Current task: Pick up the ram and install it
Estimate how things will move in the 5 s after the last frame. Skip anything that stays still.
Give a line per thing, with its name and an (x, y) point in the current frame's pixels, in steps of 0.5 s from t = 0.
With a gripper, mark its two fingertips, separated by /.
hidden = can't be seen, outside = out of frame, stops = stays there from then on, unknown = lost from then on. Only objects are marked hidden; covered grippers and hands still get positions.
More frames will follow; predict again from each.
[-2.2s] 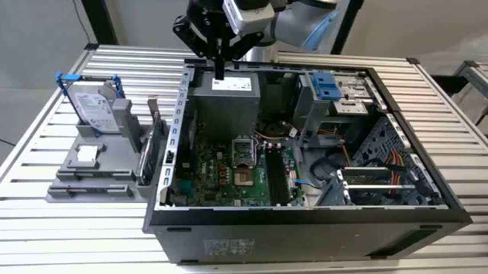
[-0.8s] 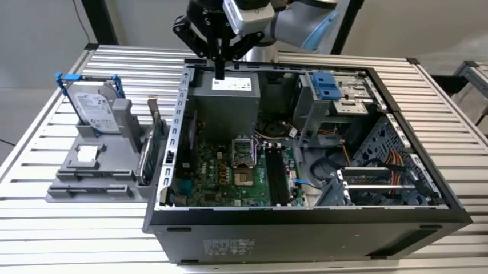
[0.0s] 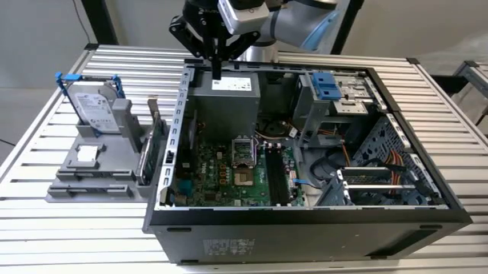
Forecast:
gripper: (219, 76)/(219, 76) (216, 76)/(216, 76) (214, 76)/(214, 76) (212, 76)/(212, 76) (211, 76)/(211, 76) (209, 75)/(209, 75) (207, 75)/(207, 75) (205, 75)/(205, 75) (203, 75)/(203, 75) (201, 75)/(201, 75) (199, 75)/(199, 75)

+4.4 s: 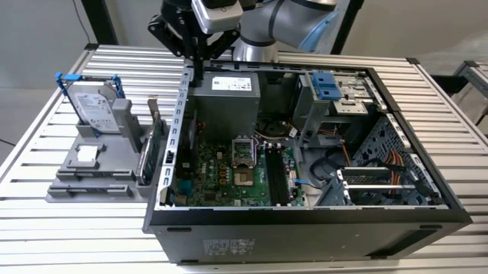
gripper: (201, 75)/(201, 75) (199, 75)/(199, 75) (197, 75)/(197, 75) (195, 75)/(195, 75) (193, 75)/(193, 75) (191, 75)/(191, 75) (189, 75)/(189, 75) (185, 75)/(185, 75) (180, 74)/(180, 74) (175, 74)/(175, 74) (170, 74)/(170, 74)

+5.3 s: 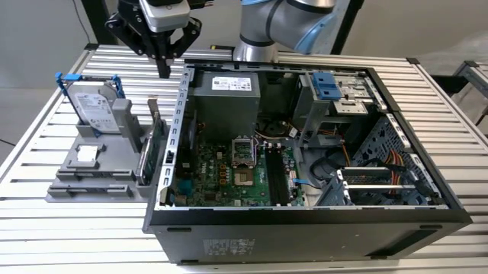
gripper: (167, 74)/(167, 74) (162, 74)/(162, 74) (157, 74)/(157, 74) (152, 74)/(152, 74) (145, 73)/(145, 73) (140, 73)/(140, 73) (135, 73)/(135, 73) (131, 73)/(131, 73) (127, 73)/(127, 73) (124, 73)/(124, 73) (120, 73)/(120, 73)

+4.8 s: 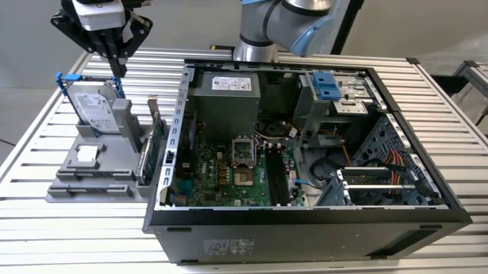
gripper: (122, 73)/(122, 73) (118, 72)/(118, 72) (115, 72)/(115, 72) (111, 72)/(111, 72) (107, 72)/(107, 72) (104, 72)/(104, 72) (103, 72)/(103, 72) (102, 72)/(102, 72) (95, 72)/(95, 72) (88, 72)/(88, 72) (84, 72)/(84, 72)

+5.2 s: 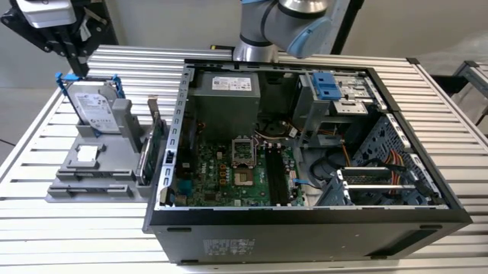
gripper: (83, 72)/(83, 72) (81, 72)/(81, 72) (79, 72)/(79, 72) (76, 77)/(76, 77) (72, 81)/(72, 81) (70, 83)/(70, 83) (67, 86)/(67, 86) (63, 92)/(63, 92) (59, 98)/(59, 98) (57, 102)/(57, 102) (54, 107)/(54, 107)

